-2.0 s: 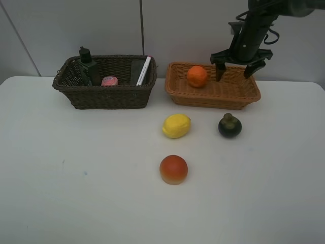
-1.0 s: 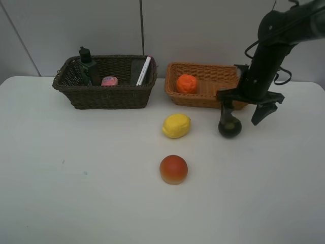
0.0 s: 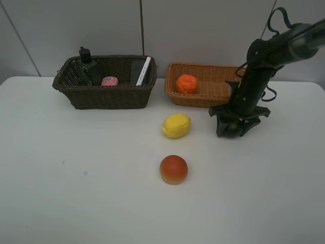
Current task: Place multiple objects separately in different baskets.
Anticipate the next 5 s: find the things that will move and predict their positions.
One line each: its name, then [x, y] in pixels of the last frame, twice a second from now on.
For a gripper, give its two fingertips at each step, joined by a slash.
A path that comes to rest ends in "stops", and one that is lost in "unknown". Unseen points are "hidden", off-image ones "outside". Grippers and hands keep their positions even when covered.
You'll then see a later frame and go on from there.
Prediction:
dark mangosteen: [231, 127] [235, 94] [230, 84] [213, 82] hidden hidden hidden hidden hidden hidden hidden
round brown bread bun: [174, 169] [174, 169] [174, 169] [174, 169] [174, 169] [174, 169] [174, 169] [174, 169] [174, 169] [176, 169] [184, 163]
black robot gripper: [219, 136]/[241, 136] [222, 103]/[245, 103] [220, 87]/[245, 86] [215, 87]/[242, 86] [204, 105]/[232, 101] [186, 134]/[214, 122] [168, 163]/[196, 144] [157, 175]/[186, 153] [162, 185]/[188, 162] [168, 185]/[187, 164] [176, 179]/[195, 158]

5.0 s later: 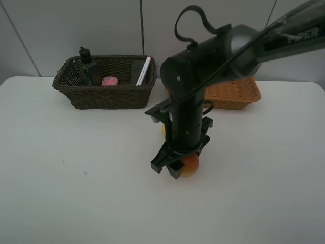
round brown bread bun: [185, 163] [219, 75] [222, 85] [218, 86] stops
yellow lemon: [176, 126] [176, 126] [176, 126] [176, 126] [176, 126] [176, 126] [176, 126] [177, 126] [177, 126] [178, 127] [173, 113]
black robot gripper: [176, 178]/[196, 157] [204, 83]/[231, 75] [227, 77]/[254, 78] [223, 91]/[253, 95] [180, 99]/[214, 111] [164, 113]/[198, 123] [163, 118]/[196, 128] [163, 123]/[195, 133] [162, 129]/[193, 138] [164, 131]/[190, 139] [158, 120]/[184, 125]

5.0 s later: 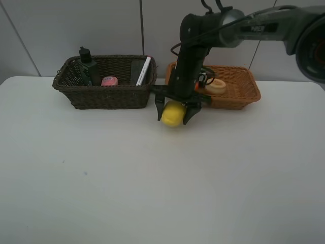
round brown bread bun: [215, 87] [215, 87] [215, 87] [213, 87] [210, 88] stops
yellow lemon: [173, 113] [194, 53] [245, 43] [241, 57] [237, 71] [234, 82] stops
black robot gripper: [158, 120]/[184, 125] [179, 61]/[205, 62] [231, 49]/[254, 52] [237, 55]/[263, 57] [243, 61]/[272, 62] [248, 66]/[279, 67] outside outside outside outside outside

